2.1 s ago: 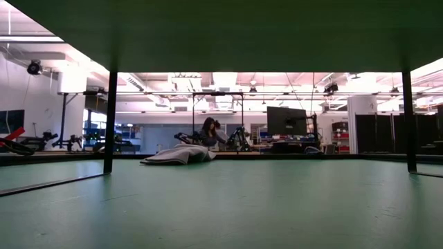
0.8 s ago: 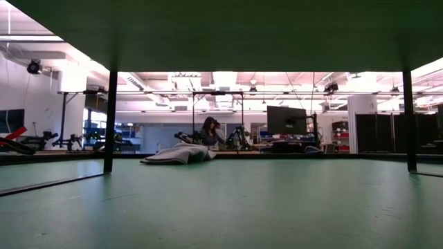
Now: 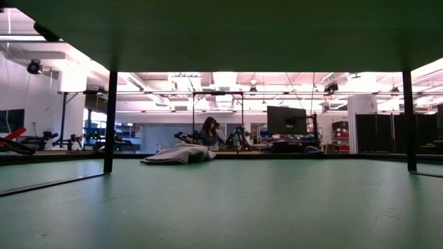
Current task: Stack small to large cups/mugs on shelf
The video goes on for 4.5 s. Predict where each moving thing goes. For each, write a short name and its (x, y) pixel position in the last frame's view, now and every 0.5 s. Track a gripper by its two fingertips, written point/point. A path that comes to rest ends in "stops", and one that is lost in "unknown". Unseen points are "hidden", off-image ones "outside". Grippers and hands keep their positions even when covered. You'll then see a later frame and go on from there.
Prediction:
left gripper: outside (107, 29)/(87, 28) (111, 55)/(97, 55) (112, 66)/(104, 67) (114, 77)/(109, 79) (114, 83)/(110, 86) stops

